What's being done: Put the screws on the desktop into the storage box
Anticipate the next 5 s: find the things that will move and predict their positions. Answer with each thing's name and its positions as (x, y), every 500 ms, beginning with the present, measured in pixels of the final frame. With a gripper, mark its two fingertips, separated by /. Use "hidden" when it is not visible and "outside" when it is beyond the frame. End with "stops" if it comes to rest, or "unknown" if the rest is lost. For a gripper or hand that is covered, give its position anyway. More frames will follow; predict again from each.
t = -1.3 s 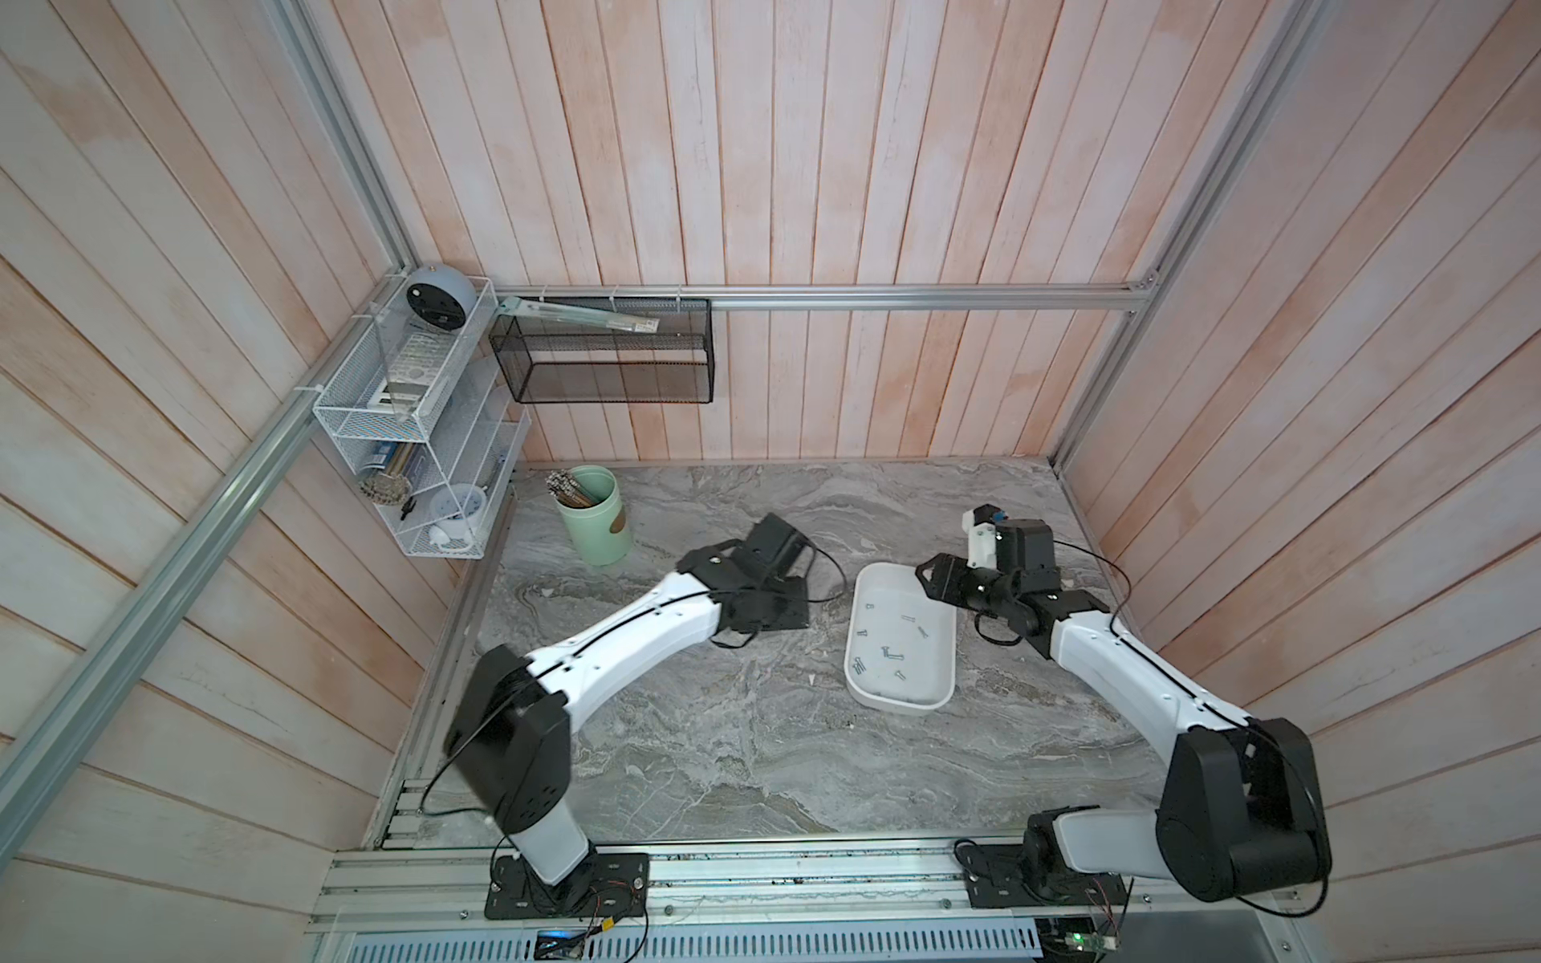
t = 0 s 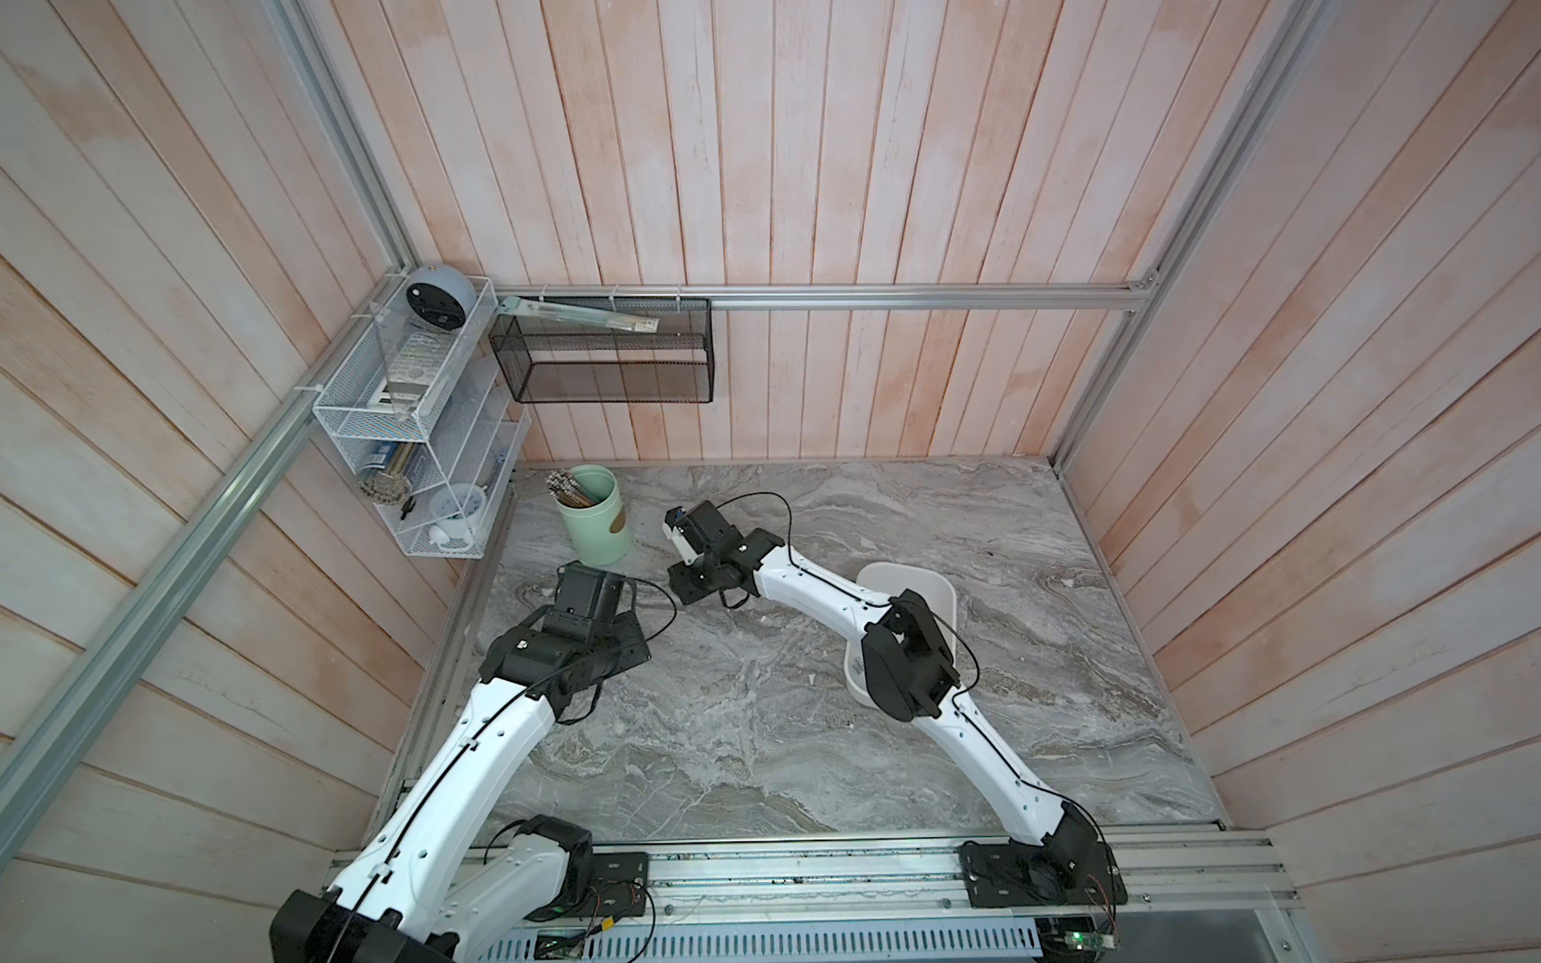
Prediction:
right gripper: (679, 595)/(679, 585) (675, 602)/(673, 593) (670, 610)/(668, 600) (669, 612)/(667, 602) (669, 612)/(667, 602) (669, 608)/(667, 598) (685, 616)/(682, 606) (696, 623)/(693, 613) stops

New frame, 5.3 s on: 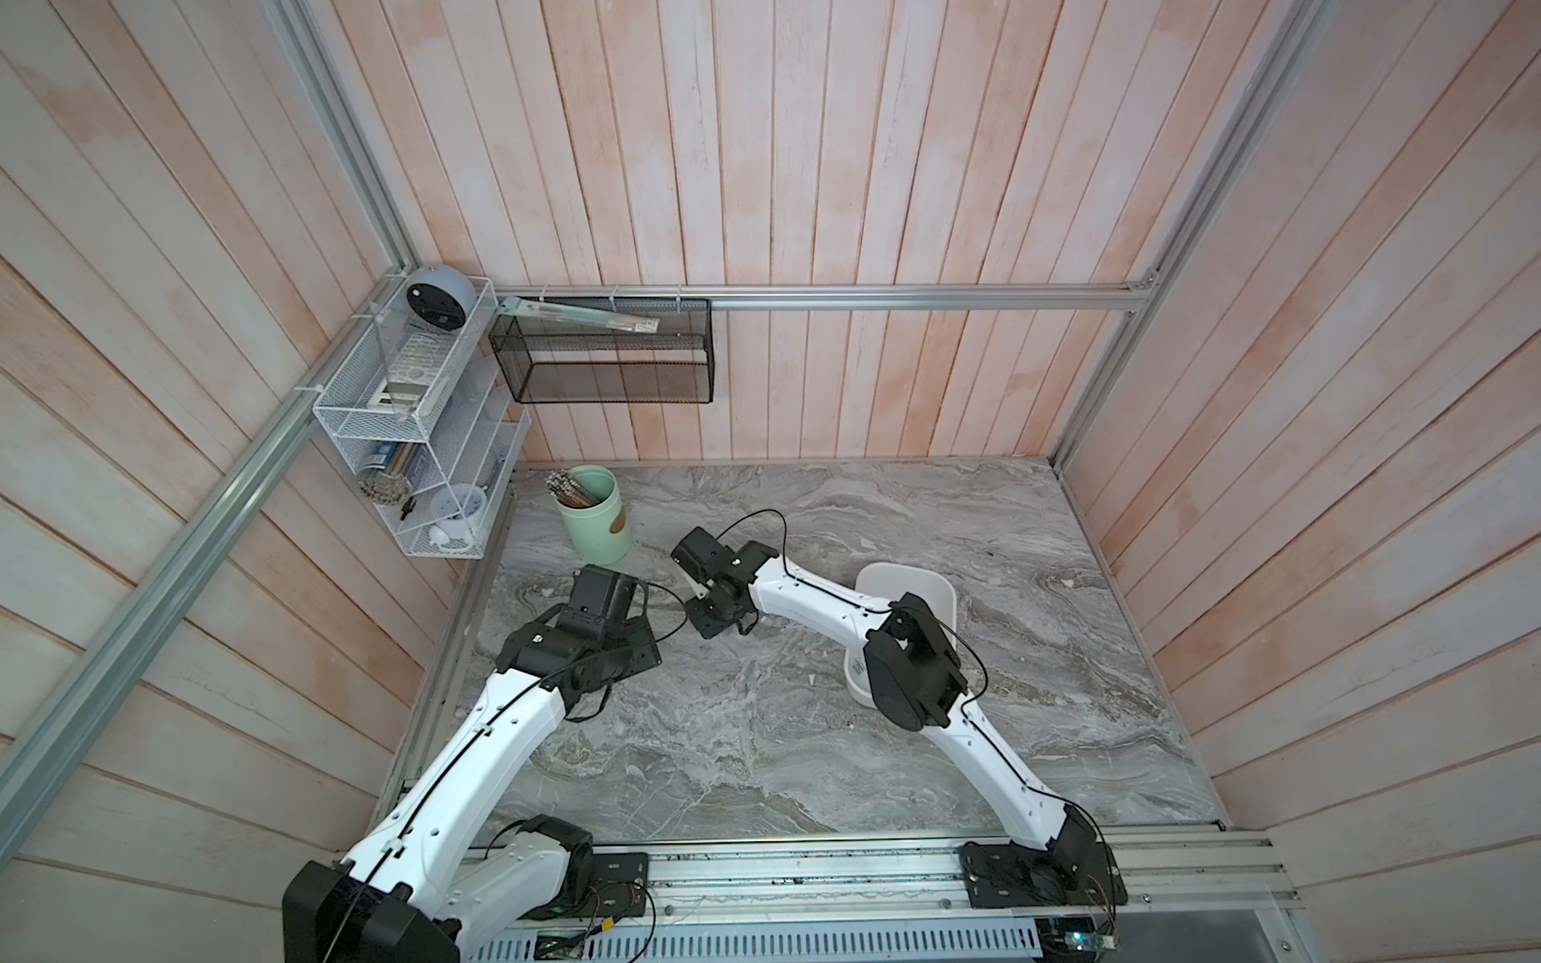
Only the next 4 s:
left gripper: (645, 645)/(650, 657) (645, 645)/(650, 657) (645, 645)/(650, 657) (645, 645)/(650, 657) (624, 626)/(636, 635) (568, 635)/(605, 629) (537, 626)/(599, 610) (537, 604)/(607, 587) (537, 597)/(609, 580)
right gripper: (698, 628)/(696, 619) (708, 634)/(706, 625) (733, 630)/(731, 620) (830, 628)/(827, 619) (889, 632)/(887, 619) (957, 629)/(998, 629) (990, 619)/(1059, 631) (987, 601)/(1061, 616) (985, 587)/(1062, 604)

